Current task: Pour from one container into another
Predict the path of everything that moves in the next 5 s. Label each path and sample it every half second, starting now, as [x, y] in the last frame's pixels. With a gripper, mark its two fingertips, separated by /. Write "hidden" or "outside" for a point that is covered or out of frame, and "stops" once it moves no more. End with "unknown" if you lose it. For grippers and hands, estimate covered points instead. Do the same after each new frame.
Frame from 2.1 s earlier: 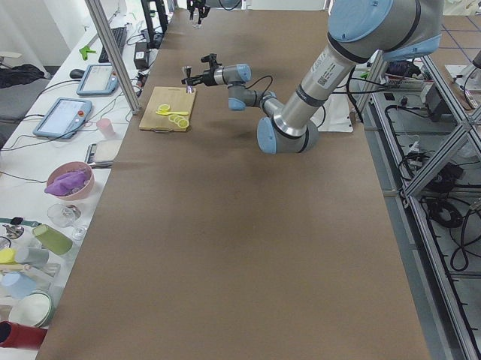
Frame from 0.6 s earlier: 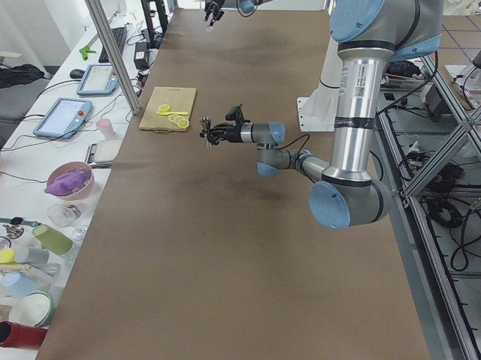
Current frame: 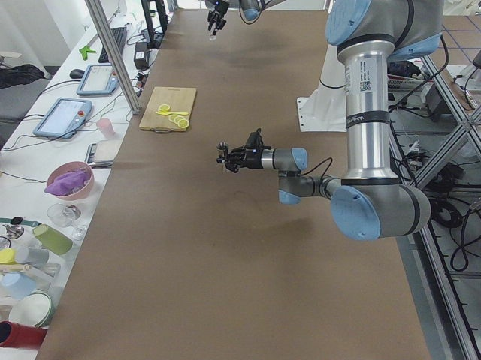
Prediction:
steel jigger: [224, 157] [229, 169] [234, 180] [234, 187] [229, 190] [227, 192] [230, 196] [232, 199] stops
small clear glass: [213, 34] [215, 43] [217, 52] [218, 57] [219, 59] stops
robot's left gripper: [216, 160]/[218, 157] [228, 177]/[229, 173] [230, 189]/[231, 185] [225, 189]/[226, 185] [219, 192]/[220, 188] [222, 195]/[223, 191] [224, 198]/[225, 194] [225, 202]/[226, 198] [225, 204]/[225, 199] [225, 205]/[226, 199] [226, 208]/[227, 196]
robot's right gripper: [213, 36]/[209, 32] [215, 45]/[211, 41] [218, 54]/[213, 51] [219, 59]/[215, 56] [220, 61]/[215, 57] [221, 63]/[216, 59] [221, 63]/[217, 60] [222, 64]/[216, 59] [223, 64]/[215, 58] [223, 62]/[214, 56] [221, 58]/[213, 53]

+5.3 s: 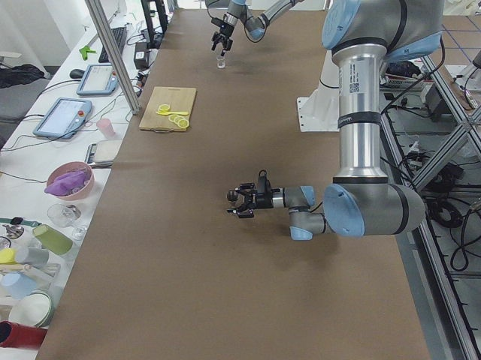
robot's left gripper: [227, 209]/[229, 194] [228, 209]/[230, 190] [229, 205]/[232, 187] [230, 198]/[233, 179] [228, 179]/[234, 162] [218, 160]/[226, 146] [201, 144]/[210, 132] [184, 137]/[194, 126] [178, 148]/[188, 136] [172, 158]/[181, 146] [164, 152]/[173, 138]
robot's right gripper: [221, 57]/[213, 51] [220, 54]/[212, 48] [219, 42]/[212, 36] [221, 32]/[216, 25] [222, 23]/[221, 17] [226, 19]/[227, 13] [228, 14]/[232, 9] [235, 13]/[238, 8] [242, 15]/[243, 8] [246, 11]/[245, 5] [246, 8]/[245, 2]

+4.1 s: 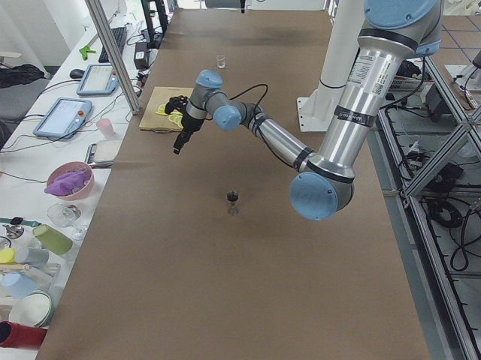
robot's left gripper: [176, 153]/[185, 142] [172, 156]/[181, 143] [163, 155]/[172, 140] [175, 191]/[182, 170] [217, 260]/[222, 233] [241, 280]/[243, 250] [235, 277]/[238, 247] [234, 272]/[237, 243] stops

